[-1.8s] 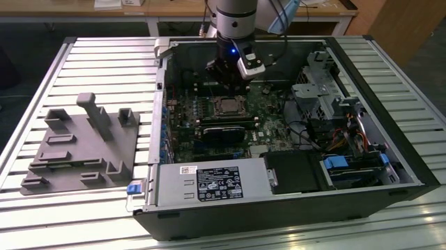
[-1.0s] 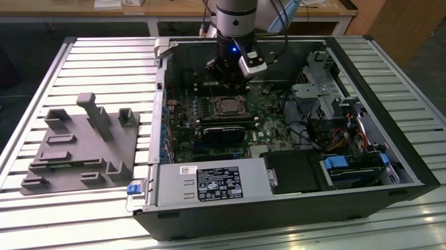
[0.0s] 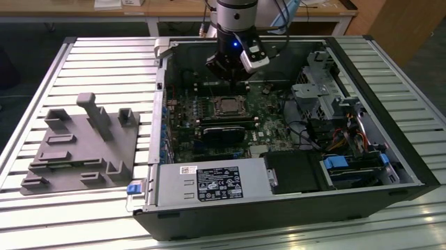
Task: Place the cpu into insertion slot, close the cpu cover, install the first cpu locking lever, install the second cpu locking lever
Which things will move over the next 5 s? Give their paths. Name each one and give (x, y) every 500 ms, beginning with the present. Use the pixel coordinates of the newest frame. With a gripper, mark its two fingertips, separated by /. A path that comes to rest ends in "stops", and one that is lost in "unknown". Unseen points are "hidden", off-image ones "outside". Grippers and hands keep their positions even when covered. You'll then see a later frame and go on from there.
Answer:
gripper: (233, 95)/(233, 95) (233, 94)/(233, 94) (233, 94)/(233, 94) (233, 94)/(233, 94) (232, 94)/(231, 94) (227, 94)/(227, 94) (222, 95)/(222, 95) (218, 95)/(218, 95) (214, 95)/(213, 95) (209, 96)/(209, 96) (207, 95)/(206, 95)

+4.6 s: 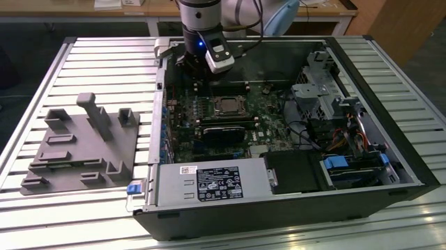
metal cpu locking lever: (210, 87) (210, 87) (210, 87) (210, 87) (210, 87) (210, 87) (213, 87) (221, 89) (226, 91) stops
gripper: (209, 96)/(208, 96) (206, 94)/(206, 94) (204, 91)/(204, 91) (203, 88)/(203, 88) (203, 86)/(203, 86) (206, 87)/(206, 87) (209, 87)/(209, 87) (212, 87)/(212, 87) stops

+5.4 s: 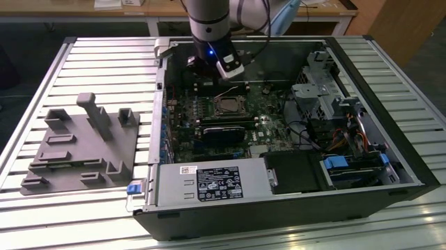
gripper: (217, 89)/(217, 89) (220, 89)/(220, 89) (225, 90)/(224, 90) (226, 91)/(226, 91) (228, 92)/(227, 92) (228, 92)/(228, 92) (229, 93)/(228, 93) stops

